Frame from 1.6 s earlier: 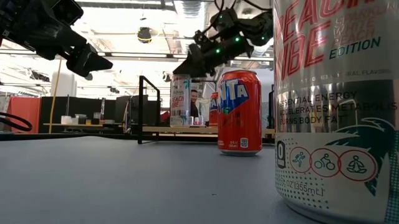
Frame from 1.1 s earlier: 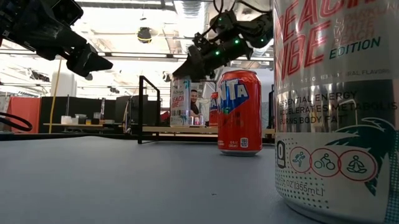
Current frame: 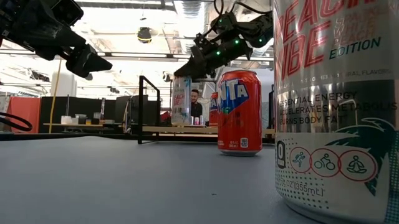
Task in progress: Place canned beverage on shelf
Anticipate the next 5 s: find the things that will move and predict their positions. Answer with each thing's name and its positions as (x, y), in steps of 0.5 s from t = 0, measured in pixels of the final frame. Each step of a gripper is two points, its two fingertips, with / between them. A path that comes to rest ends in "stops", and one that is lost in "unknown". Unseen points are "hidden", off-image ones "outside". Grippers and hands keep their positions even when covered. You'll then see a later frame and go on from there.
robot's right gripper: (177, 74)/(181, 77) (182, 68)/(186, 71) (179, 74)/(184, 77) (183, 77)/(187, 80) (182, 78)/(187, 80) (181, 77)/(186, 79) (176, 84)/(180, 87) stops

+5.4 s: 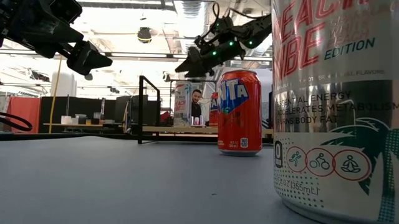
robot's left gripper: (110, 61)/(82, 41) (109, 64)/(82, 42) (105, 65)/(74, 42) (105, 65)/(74, 42) (106, 65)/(75, 41) (106, 66)/(76, 42) (106, 68)/(77, 45) stops
robot's right gripper: (176, 70)/(184, 76) (173, 14)/(176, 26) outside (237, 23)/(240, 38) (238, 32)/(242, 49) (219, 67)/(233, 75) (217, 80)/(235, 86) (217, 78)/(236, 85) (210, 55)/(227, 61) (221, 67)/(238, 73) (217, 77)/(236, 80)

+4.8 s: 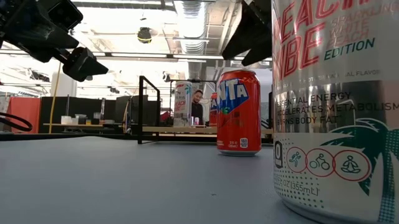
orange Fanta can: (239, 113) (239, 113) (242, 110) (234, 104) (227, 99) (222, 97) (220, 103) (220, 106) stops
robot's left gripper: (106, 69)/(77, 47) (105, 71)/(76, 49) (105, 71)/(76, 50) (104, 73)/(75, 53) (105, 72)/(75, 54) (109, 72)/(85, 58) (112, 68)/(87, 58) (119, 71)/(99, 61) (119, 72)/(100, 62) (117, 75)/(97, 66) (116, 72)/(89, 65)
robot's right gripper: (221, 64)/(239, 69) (213, 102)/(234, 101) (219, 96)/(233, 97) (222, 41)/(227, 47) (209, 67)/(208, 69) (215, 95)/(212, 94) (215, 95)/(213, 94) (214, 99)/(211, 97) (213, 99)/(211, 97) (209, 78)/(207, 79) (210, 85)/(207, 87)

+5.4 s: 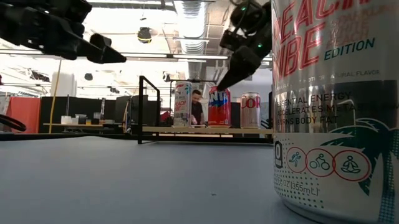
robot's left gripper: (124, 59)/(100, 54) (132, 69)/(113, 61) (132, 71)/(113, 62) (132, 71)/(112, 63) (130, 73)/(110, 65) (130, 74)/(110, 65) (130, 74)/(111, 64) (130, 74)/(110, 65) (129, 76)/(109, 65) (128, 76)/(109, 63) (121, 71)/(92, 54)
robot's right gripper: (216, 93)/(215, 94) (216, 95)/(216, 95) (215, 94)/(215, 94) (213, 91)/(213, 91) (215, 98)/(215, 98) (219, 100)/(219, 100) (221, 97)/(221, 97) (222, 96)/(222, 96) (224, 97)/(224, 97) (221, 83)/(221, 83) (243, 56)/(243, 56)

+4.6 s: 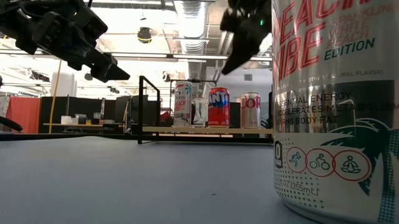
robot's left gripper: (128, 76)/(109, 62) (120, 70)/(90, 53) (118, 56)/(82, 37) (118, 55)/(81, 37) (119, 51)/(83, 32) (120, 50)/(84, 31) (125, 50)/(94, 32) (124, 55)/(92, 38) (122, 54)/(87, 40) (122, 50)/(86, 38) (119, 50)/(80, 37)
robot's right gripper: (221, 79)/(221, 79) (251, 55)/(251, 55) (289, 7)/(289, 7) outside outside outside outside outside outside outside outside

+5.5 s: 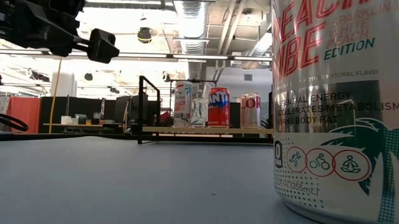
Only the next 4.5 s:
white Celsius Peach Vibe can: (339, 106) (339, 106) (339, 106) (339, 106) (354, 101) (307, 92) (217, 90) (218, 100) (224, 104) (231, 108)
robot's left gripper: (116, 52)/(74, 39) (114, 52)/(70, 41) (114, 52)/(70, 39) (114, 52)/(69, 40) (114, 53)/(69, 40) (113, 53)/(69, 41) (123, 58)/(88, 51) (134, 65)/(113, 59) (136, 65)/(121, 61) (137, 64)/(122, 60)
robot's right gripper: outside outside outside outside/(353, 16) outside/(355, 6) (288, 19)/(296, 45) (214, 72)/(212, 78) (218, 80)/(215, 83) (221, 62)/(217, 69) (233, 84)/(229, 92)

